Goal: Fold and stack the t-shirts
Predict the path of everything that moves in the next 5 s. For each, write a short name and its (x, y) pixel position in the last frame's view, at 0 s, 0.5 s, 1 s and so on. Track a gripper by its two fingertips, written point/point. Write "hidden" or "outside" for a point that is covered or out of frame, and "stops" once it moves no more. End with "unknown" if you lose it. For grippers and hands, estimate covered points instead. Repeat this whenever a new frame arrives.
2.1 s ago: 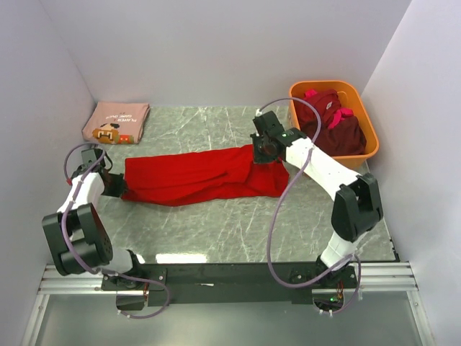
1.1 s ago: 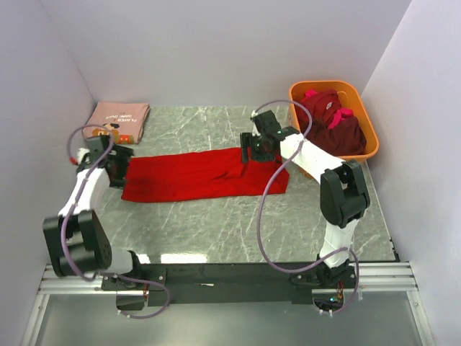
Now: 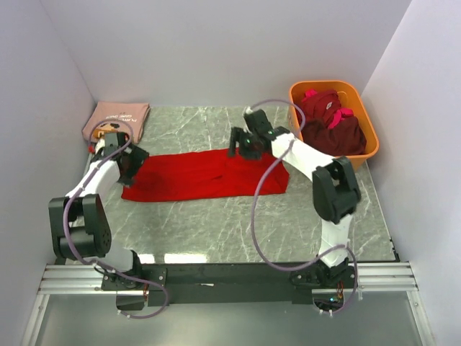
red t-shirt: (207, 174) (207, 174) (209, 175) (215, 187) (215, 187) (215, 187) (216, 185) (216, 183) (218, 178) (219, 167) (220, 161)
robot's left gripper: (135, 179)/(147, 159) (148, 176)/(164, 160) (186, 211)/(204, 198) (191, 224)/(213, 210) (163, 252)/(178, 238) (173, 249)/(173, 249) (173, 245)/(173, 245) (174, 243)/(174, 243) (178, 227)/(178, 227) (189, 180)/(189, 180) (198, 159)/(198, 159)
robot's right gripper: (227, 157)/(243, 159) (245, 178)/(261, 182) (234, 145)/(248, 146) (228, 132)/(244, 131) (214, 205)/(230, 196) (213, 239)/(226, 226) (213, 259)/(221, 246) (217, 259)/(219, 255) (221, 237)/(221, 237) (228, 189)/(228, 189) (237, 176)/(237, 176)

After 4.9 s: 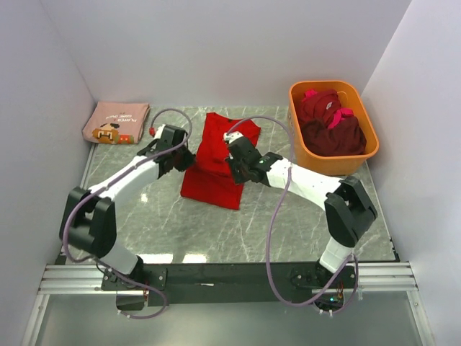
red t-shirt: (220, 161) (220, 161) (220, 161) (220, 161) (220, 161) (222, 160) (222, 160) (222, 160) (214, 179) (208, 179) (214, 175)
robot's left gripper: (195, 161)/(195, 161) (203, 161)/(203, 161) (194, 160)/(212, 147) (178, 189)/(196, 175) (175, 199)/(193, 186) (184, 197)/(191, 192) (190, 191)/(190, 191) (188, 192)/(188, 192) (167, 203)/(167, 203) (166, 175)/(166, 175) (195, 146)/(195, 146)
robot's right gripper: (236, 177)/(236, 177) (242, 171)/(242, 171) (237, 165)/(251, 162) (223, 174)/(238, 171) (226, 168)/(241, 166) (229, 185)/(244, 180) (228, 210)/(239, 201) (234, 207)/(234, 207) (215, 229)/(215, 229) (218, 209)/(218, 209) (238, 186)/(238, 186)

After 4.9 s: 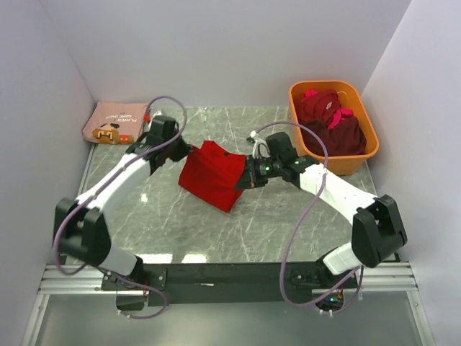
red t-shirt: (213, 175) (216, 173) (218, 171) (218, 171) (219, 172) (210, 169) (179, 153) (148, 128) (136, 114) (131, 106) (123, 109)
robot's left gripper: (191, 149)/(191, 149) (203, 138)/(207, 135) (188, 148)/(208, 138) (188, 161)/(207, 157) (191, 163)/(205, 162) (197, 164)/(197, 164) (160, 138)/(160, 138) (134, 108)/(135, 108) (129, 96)/(129, 96) (126, 86)/(126, 86) (114, 91)/(114, 91)
robot's right gripper: (235, 188)/(235, 188) (242, 171)/(247, 173) (247, 166)/(259, 169) (251, 182)/(263, 182) (253, 184)/(265, 184) (255, 185)/(267, 184) (257, 183)/(270, 183) stops

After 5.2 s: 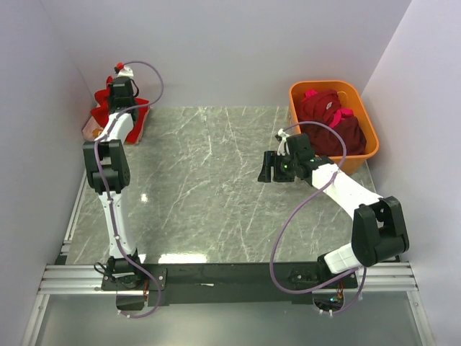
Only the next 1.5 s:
red t-shirt: (120, 113) (112, 118) stops
robot's left gripper: (110, 99)/(110, 99) (93, 102)/(114, 101) (131, 92)/(155, 86) (174, 157)/(194, 148)

